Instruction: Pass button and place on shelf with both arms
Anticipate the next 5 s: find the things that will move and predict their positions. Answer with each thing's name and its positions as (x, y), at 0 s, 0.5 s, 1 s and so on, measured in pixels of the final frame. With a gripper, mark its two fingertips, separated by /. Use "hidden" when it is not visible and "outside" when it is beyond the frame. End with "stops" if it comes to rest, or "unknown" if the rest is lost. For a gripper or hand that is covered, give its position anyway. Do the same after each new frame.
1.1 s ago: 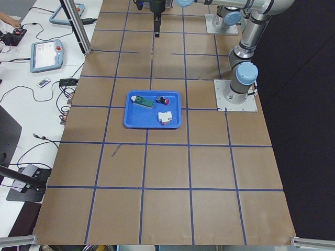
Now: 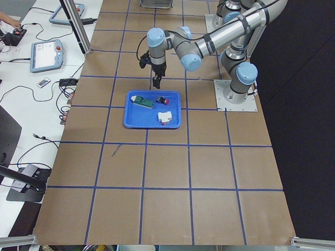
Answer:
red and black push button: (162, 100) (162, 100) (162, 100) (162, 100) (162, 86) (162, 62) (161, 38) (165, 25) (168, 15) (168, 13) (168, 11)
left gripper: (156, 88)/(158, 85) (158, 98)/(160, 93) (159, 105)/(161, 99) (161, 103)/(162, 99) (161, 88)/(163, 85) (159, 63)/(162, 60) (158, 38)/(162, 36) (162, 24)/(167, 23) (165, 13)/(171, 13) (165, 11)/(170, 11) (165, 10)/(170, 10)

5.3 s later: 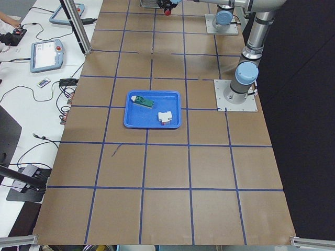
left gripper: (165, 9)/(170, 9) (165, 9)/(170, 9) (165, 8)/(171, 8) (163, 9)/(171, 8) (159, 11)/(173, 8) (157, 17)/(172, 12) (157, 28)/(170, 21) (159, 34)/(167, 29) (160, 40)/(164, 36) (161, 44)/(162, 40) (162, 44)/(162, 40)

